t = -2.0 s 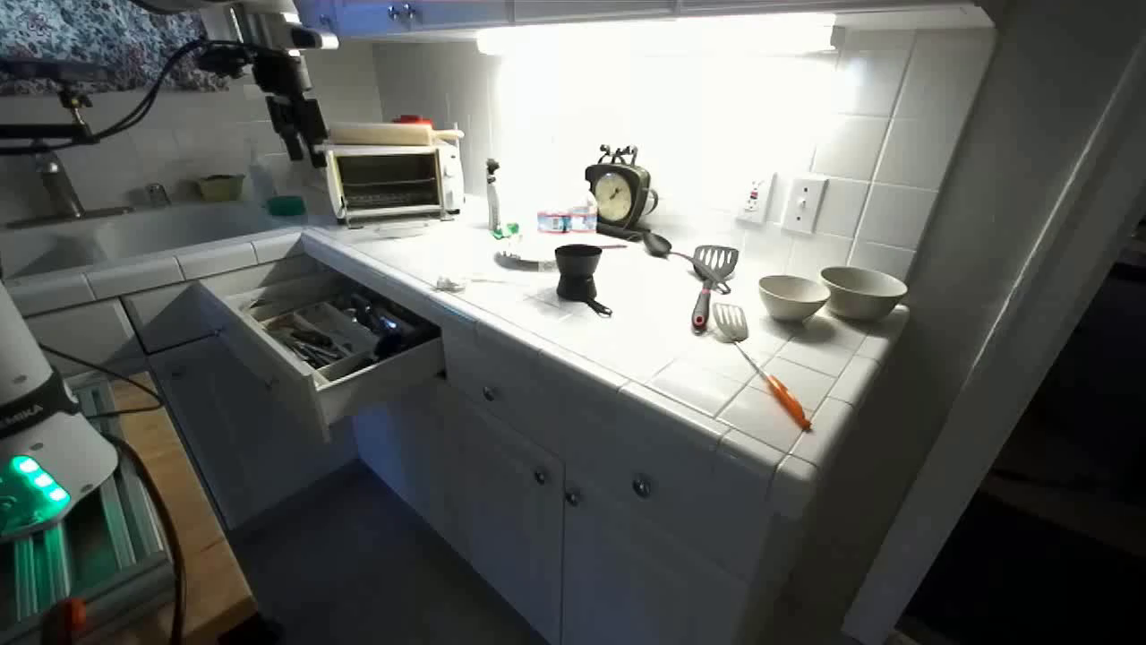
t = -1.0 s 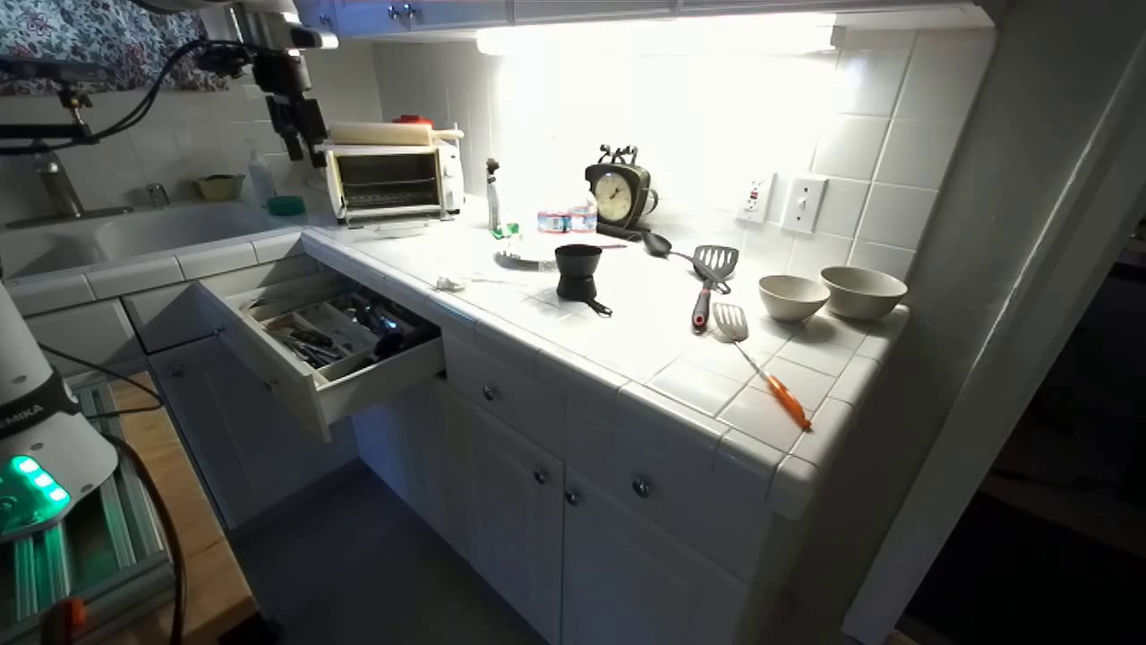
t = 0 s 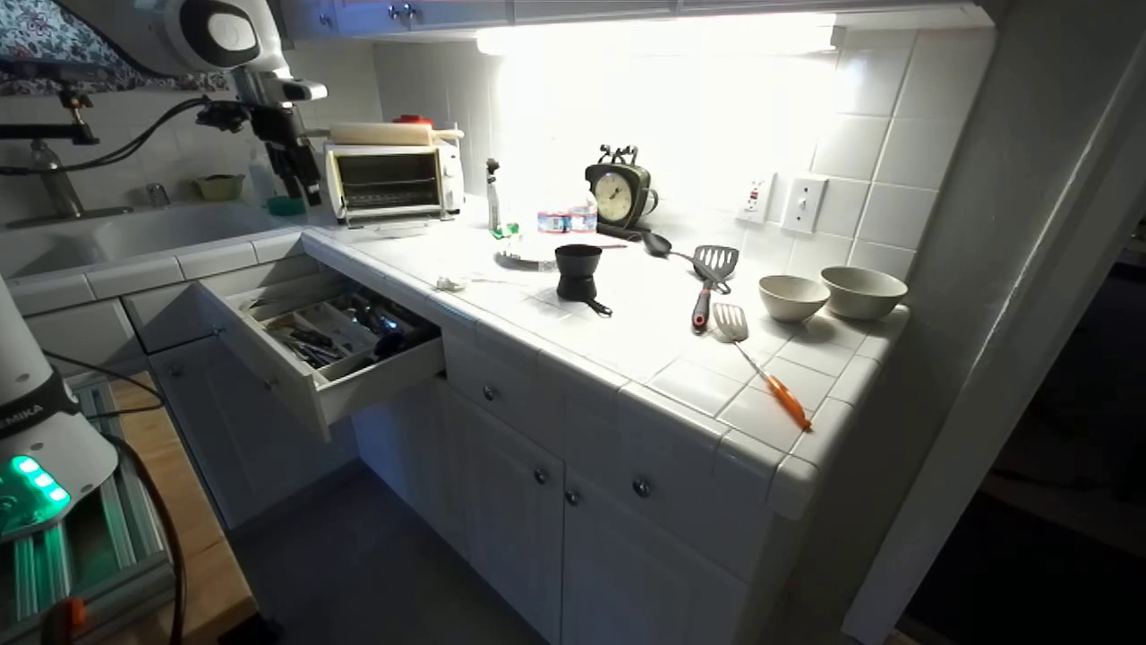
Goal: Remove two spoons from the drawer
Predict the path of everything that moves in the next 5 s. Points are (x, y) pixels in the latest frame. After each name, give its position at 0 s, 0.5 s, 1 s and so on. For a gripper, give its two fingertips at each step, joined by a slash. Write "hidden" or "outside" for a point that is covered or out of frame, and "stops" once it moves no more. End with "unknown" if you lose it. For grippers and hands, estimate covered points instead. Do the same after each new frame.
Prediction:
gripper: (318, 204)/(300, 198) (318, 203)/(300, 197) (321, 228)/(306, 222) (335, 248)/(312, 252) (347, 259)/(326, 265) (353, 268)/(333, 272) (363, 277)/(348, 282) (365, 286)/(351, 287) (369, 292)/(353, 295) (370, 300)/(352, 305) (371, 307)/(358, 312)

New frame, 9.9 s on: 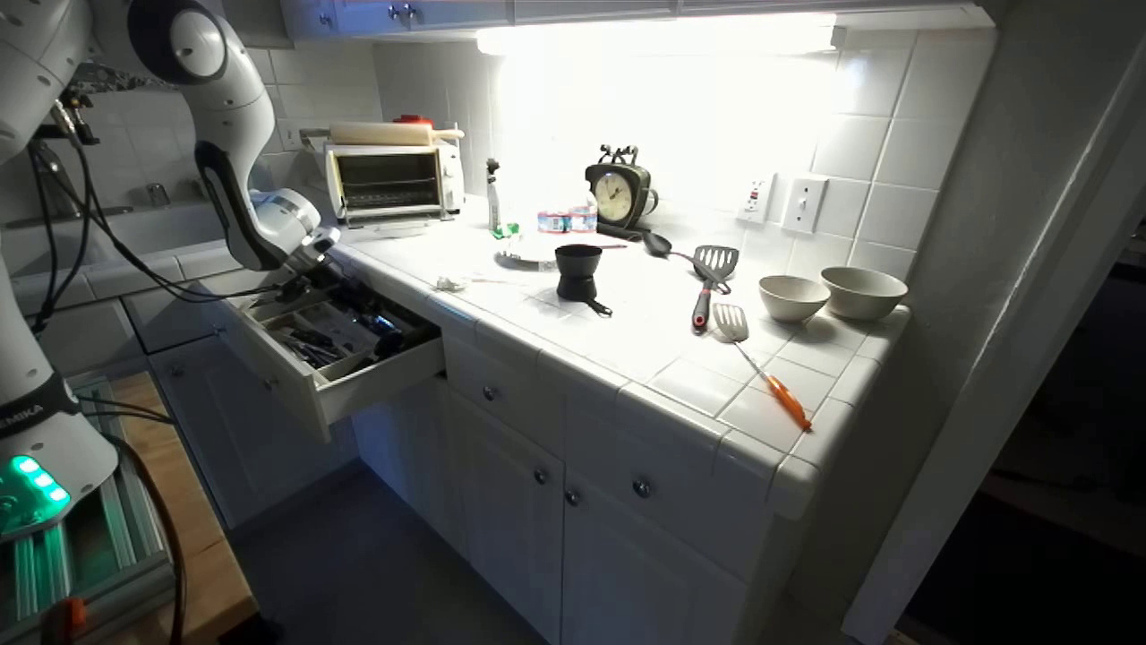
metal spoon: (374, 319) (374, 319) (374, 319) (374, 319) (374, 319) (374, 319) (374, 319) (374, 318) (370, 314) (359, 309) (350, 300)
gripper: (379, 310)/(367, 313) (378, 312)/(367, 314) (376, 308)/(360, 311) (374, 305)/(359, 308) (375, 311)/(361, 315) (376, 317)/(366, 320) (372, 319)/(371, 320) (371, 314)/(370, 314) (361, 309)/(360, 309) (350, 299)/(349, 301) (340, 293)/(338, 294)

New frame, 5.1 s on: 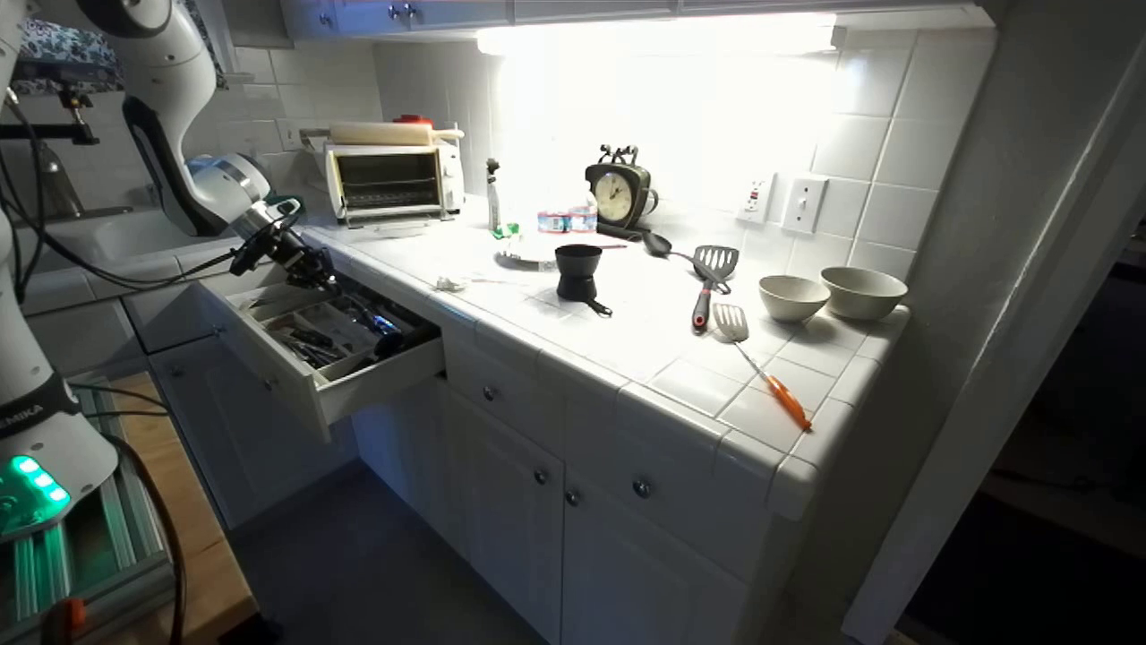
metal spoon: (349, 299) (346, 286) (352, 275) (358, 269) (370, 261) (382, 259) (392, 261) stops
gripper: (340, 291)/(338, 292) (337, 278)/(336, 280) (341, 267)/(339, 268) (345, 259)/(343, 261) (355, 251)/(354, 253) (368, 249)/(367, 251) (379, 252)/(378, 254) stops

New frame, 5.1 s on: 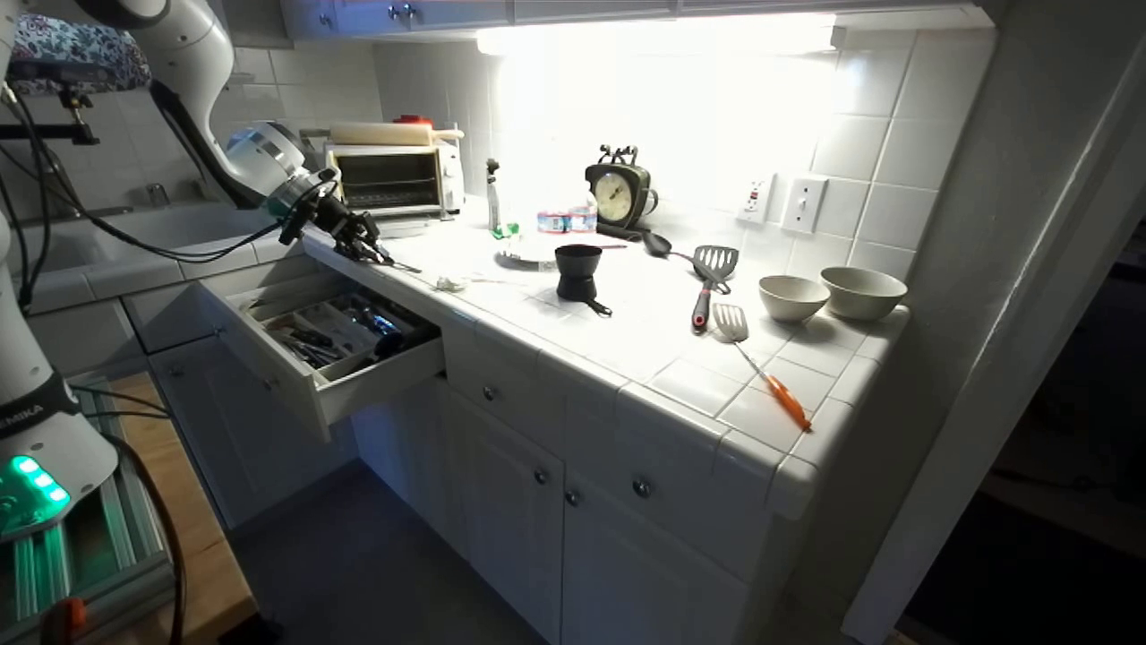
gripper: (388, 255)/(382, 260) (388, 247)/(379, 256) (371, 239)/(366, 242) (351, 241)/(351, 242) (336, 260)/(332, 262) (343, 270)/(331, 275) (350, 287)/(341, 291) (362, 294)/(349, 298) (369, 304)/(357, 307) (373, 309)/(362, 312) (371, 311)/(369, 311)

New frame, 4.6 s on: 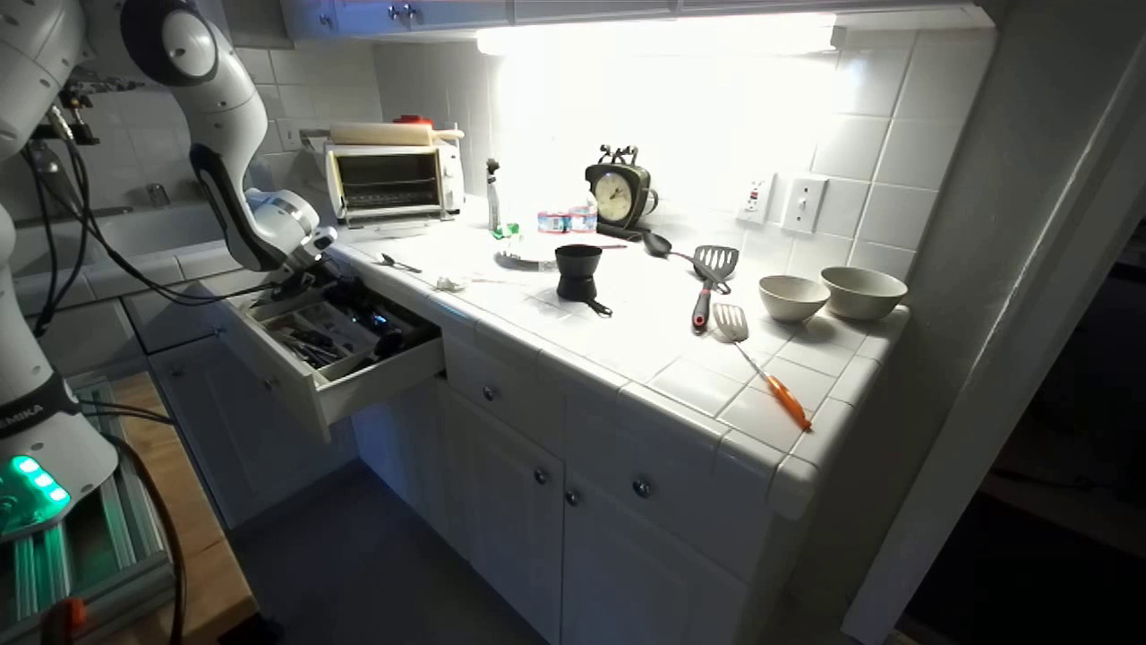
metal spoon: (380, 319) (380, 318) (380, 317) (376, 315) (370, 308) (360, 299) (351, 289) (344, 279) (346, 267) (352, 259) (360, 254)
gripper: (373, 310)/(365, 312) (371, 310)/(369, 311) (368, 311)/(366, 311) (360, 302)/(359, 304) (356, 291)/(354, 293) (341, 289)/(339, 290) (334, 276)/(332, 278) (329, 267)/(326, 269) (329, 255)/(327, 257) (331, 246)/(329, 248) (338, 239)/(336, 241)

